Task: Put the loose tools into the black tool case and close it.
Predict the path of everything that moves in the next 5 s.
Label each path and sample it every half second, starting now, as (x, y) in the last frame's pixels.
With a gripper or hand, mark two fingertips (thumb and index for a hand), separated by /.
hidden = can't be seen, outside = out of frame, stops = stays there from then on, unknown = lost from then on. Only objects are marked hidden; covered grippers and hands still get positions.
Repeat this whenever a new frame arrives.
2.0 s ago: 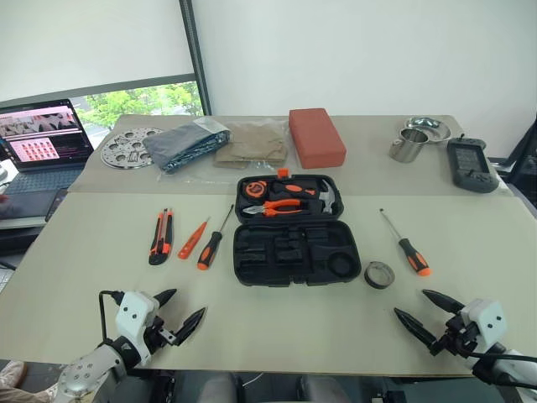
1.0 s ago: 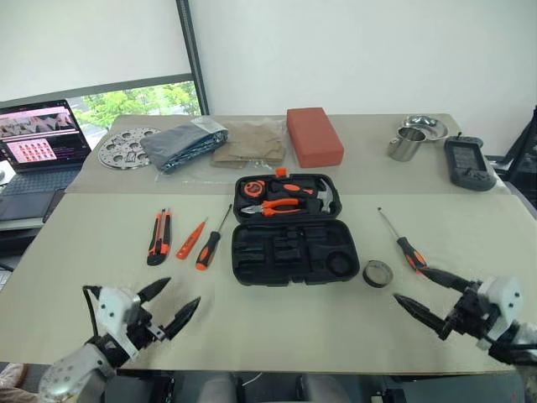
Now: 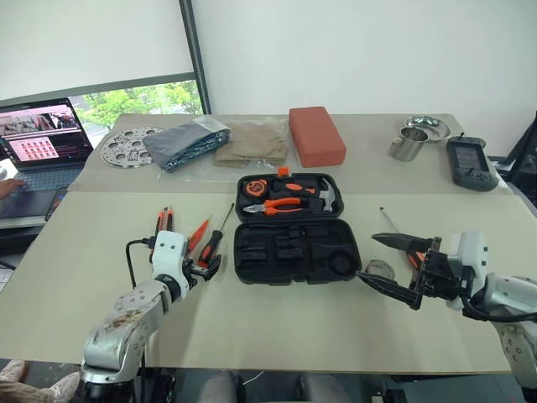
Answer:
black and orange screwdriver: (213, 243) (204, 226) (216, 186) (275, 207) (277, 228) stops
left gripper: (190, 249)/(221, 256) (192, 234)/(210, 238) (206, 200)/(215, 207) (275, 207)/(281, 214) (271, 227)/(275, 233) (268, 227)/(272, 233) (267, 222)/(269, 237) (271, 207)/(271, 230) (282, 186)/(278, 206) (288, 222)/(286, 229) (292, 228)/(289, 234)
right gripper: (371, 236)/(356, 273) (371, 233)/(354, 270) (373, 231)/(354, 267) (399, 235)/(376, 266) (405, 241)/(382, 272) (404, 238)/(381, 269) (404, 237)/(380, 268) (404, 234)/(379, 266) (404, 233)/(378, 265) (405, 238)/(380, 269) (408, 238)/(383, 269)
human hand on the left: (12, 182)/(26, 182) (16, 192)/(32, 191) (15, 197)/(33, 196) (18, 205)/(37, 204) (12, 198)/(30, 197) outside outside outside outside outside outside

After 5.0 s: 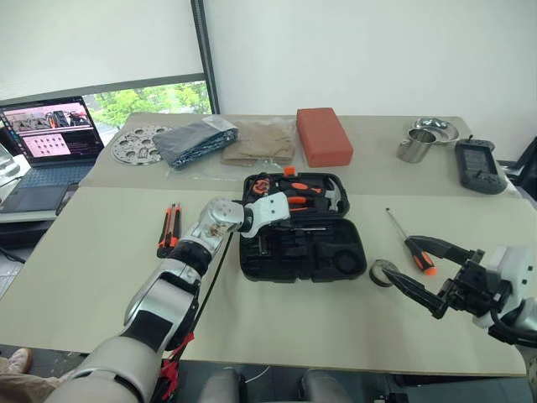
black and orange screwdriver: (277, 229) (274, 227) (276, 228) (277, 228) (277, 228) (277, 228) (277, 228) (277, 228) (273, 228) (270, 228) (263, 228)
black and orange screwdriver: (416, 249) (410, 244) (414, 246) (415, 247) (415, 247) (412, 246) (412, 246) (412, 236) (363, 235) (322, 232) (315, 230)
orange voltage tester pen: hidden hidden (200, 233) (201, 233) (201, 233) (199, 233) (199, 233) (199, 233) (195, 234) (191, 235) (185, 238)
orange and black utility knife: (168, 231) (168, 231) (168, 231) (168, 231) (168, 231) hidden hidden hidden hidden (160, 230) (154, 233)
black tape roll: (385, 275) (380, 269) (383, 271) (383, 271) (383, 271) (383, 271) (383, 271) (383, 271) (380, 269) (378, 267) (371, 264)
left gripper: (292, 228)/(289, 234) (288, 224)/(286, 231) (230, 198)/(245, 213) (203, 218)/(229, 235) (216, 207)/(238, 228) (242, 213)/(254, 247) (247, 241)/(246, 284) (239, 224)/(246, 266) (225, 222)/(233, 264) (213, 221)/(223, 262) (212, 221)/(222, 262)
right gripper: (408, 238)/(383, 269) (408, 238)/(383, 269) (395, 231)/(371, 264) (383, 221)/(362, 257) (389, 222)/(366, 254) (428, 236)/(397, 249) (433, 243)/(403, 254) (420, 238)/(409, 244) (371, 230)/(368, 242) (331, 221)/(333, 238) (323, 217)/(326, 236)

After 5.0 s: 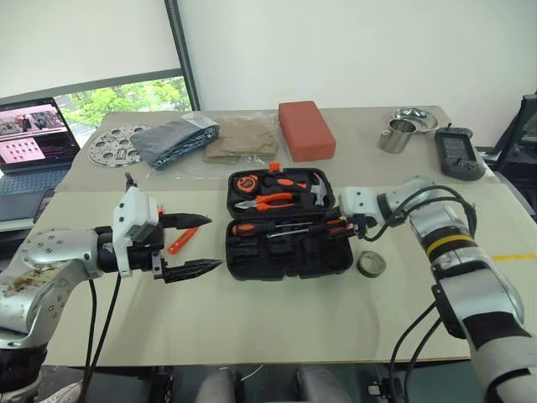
orange voltage tester pen: (185, 238) (187, 236) (190, 235) (191, 235) (192, 234) (192, 234) (192, 234) (195, 233) (195, 233) (198, 235) (201, 237)
orange and black utility knife: (154, 233) (156, 232) (160, 230) (160, 230) (160, 230) (160, 230) (160, 230) (164, 228) stops
black tape roll: (371, 264) (374, 266) (378, 267) stops
left gripper: (212, 221)/(222, 262) (215, 217)/(226, 259) (219, 218)/(228, 259) (222, 218)/(231, 259) (222, 218)/(231, 259) (222, 217)/(231, 258) (221, 217)/(231, 258) (183, 206)/(207, 233) (179, 209)/(205, 227) (193, 217)/(209, 228) (208, 225)/(213, 229)
right gripper: (323, 217)/(326, 236) (320, 191)/(320, 225) (355, 212)/(353, 228) (354, 231)/(354, 234) (333, 226)/(333, 230) (302, 224)/(302, 228) (298, 228)/(298, 233) (300, 194)/(295, 218) (310, 199)/(300, 233) (323, 198)/(312, 231) (337, 196)/(324, 229)

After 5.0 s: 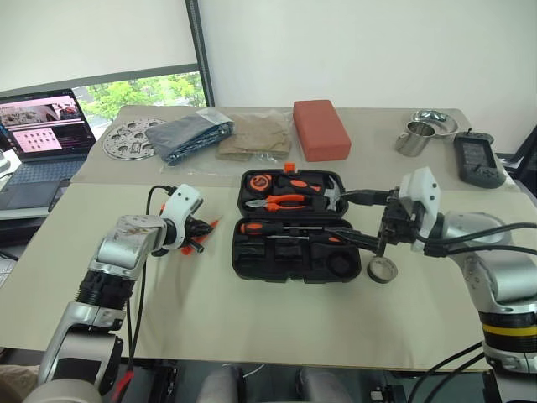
orange voltage tester pen: (201, 237) (202, 222) (242, 204) (268, 228) (272, 234) (276, 240) (278, 243) (277, 242) (276, 242) stops
left gripper: (208, 225)/(213, 229) (211, 210)/(216, 214) (253, 192)/(254, 199) (278, 220)/(277, 229) (282, 228)/(280, 235) (286, 235)/(283, 242) (288, 238)/(285, 244) (287, 238)/(285, 244) (287, 238)/(285, 244) (287, 234)/(284, 246) (287, 227)/(284, 249)
right gripper: (337, 196)/(324, 229) (339, 206)/(329, 241) (367, 220)/(352, 253) (383, 231)/(365, 265) (387, 231)/(369, 266) (392, 230)/(372, 266) (394, 229)/(374, 265) (395, 227)/(374, 263) (396, 225)/(375, 260) stops

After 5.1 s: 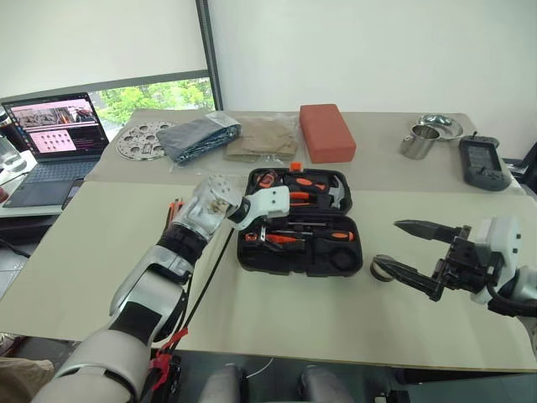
orange and black utility knife: (172, 225) (174, 224) (174, 224) (174, 224) (174, 224) (174, 224) (174, 224) (180, 216) (210, 177) (281, 246) (286, 252)
left gripper: (287, 225)/(284, 250) (292, 190)/(294, 207) (284, 225)/(283, 229) (284, 227)/(283, 231) (265, 218)/(270, 221) (164, 210)/(191, 207) (159, 222)/(182, 218) (175, 216)/(187, 218) (203, 177)/(217, 188) (271, 243)/(270, 257) (278, 248)/(275, 263)
right gripper: (394, 223)/(373, 259) (394, 223)/(373, 258) (394, 222)/(373, 258) (394, 222)/(373, 257) (392, 219)/(371, 255) (375, 209)/(360, 248) (365, 205)/(353, 245) (366, 205)/(354, 244) (369, 209)/(357, 248) (375, 218)/(360, 255) (387, 229)/(370, 265)

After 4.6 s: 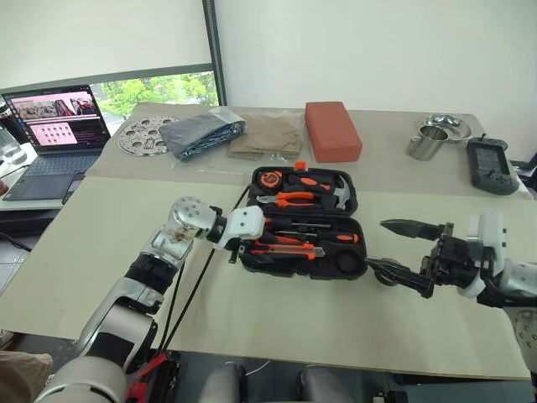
orange and black utility knife: (285, 250) (287, 253) (288, 256) (289, 261) stops
left gripper: (277, 247)/(274, 262) (278, 248)/(275, 263) (279, 250)/(276, 265) (281, 252)/(276, 269) (298, 247)/(295, 259) (304, 250)/(302, 256) (301, 253)/(298, 258) (298, 249)/(295, 260) (294, 229)/(291, 260) (285, 224)/(281, 262) (275, 218)/(272, 263)
right gripper: (379, 222)/(364, 259) (389, 230)/(372, 266) (396, 236)/(378, 272) (396, 233)/(378, 270) (395, 229)/(376, 266) (395, 229)/(376, 265) (395, 230)/(376, 266) (393, 232)/(375, 268) (391, 240)/(375, 275) (387, 254)/(378, 275) (383, 269)/(380, 275)

